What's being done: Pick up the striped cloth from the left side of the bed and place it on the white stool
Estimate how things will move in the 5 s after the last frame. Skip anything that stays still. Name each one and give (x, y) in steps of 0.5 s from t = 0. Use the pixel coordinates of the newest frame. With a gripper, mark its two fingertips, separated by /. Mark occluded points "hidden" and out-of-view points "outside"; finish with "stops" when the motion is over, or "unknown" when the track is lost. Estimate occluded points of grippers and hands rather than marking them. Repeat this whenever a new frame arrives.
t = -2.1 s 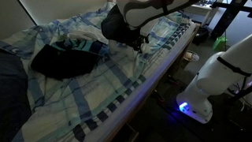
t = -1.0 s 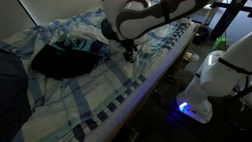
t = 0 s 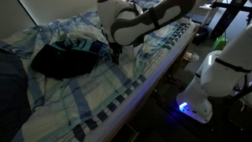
gripper: (120, 53)/(117, 64) (113, 56)/(110, 65) (100, 54)/(97, 64) (95, 48)/(91, 58) (92, 46)/(88, 55) (90, 45)/(86, 53) (87, 46)/(86, 48) (87, 47)/(87, 47) (85, 40)/(84, 41) (86, 32)/(84, 34) (89, 34)/(89, 35)

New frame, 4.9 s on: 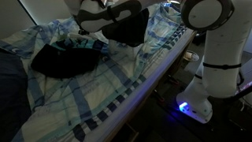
gripper: (87, 33)/(87, 33) (96, 40)/(95, 45) (102, 45)/(99, 55) (104, 49)/(102, 54) (104, 52)/(104, 53) (104, 51)/(103, 53) (105, 48)/(102, 55) (105, 47)/(101, 56) (104, 51)/(102, 57) (102, 52)/(102, 52) (98, 41)/(97, 42)

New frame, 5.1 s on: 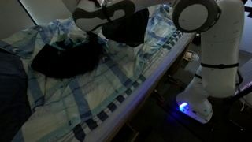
teal striped cloth: (80, 43) (81, 39) (82, 34) (83, 29) (84, 22) (88, 18) (98, 17) (109, 15) (116, 13) (118, 15) (117, 17)
gripper: (97, 39)/(97, 40) (94, 25)/(93, 26) (92, 18)/(92, 19) (90, 7)/(89, 8) outside outside outside outside outside outside outside

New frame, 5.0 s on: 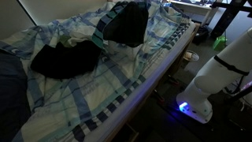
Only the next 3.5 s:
dark grey garment: (126, 25) (126, 30) (125, 31) (123, 36) (122, 38) stops
gripper: outside (136, 20)/(136, 21) (138, 19)/(133, 22) (133, 14)/(123, 21) (121, 11)/(111, 18) (111, 18)/(101, 25) (102, 21)/(93, 29) (100, 22)/(91, 30)

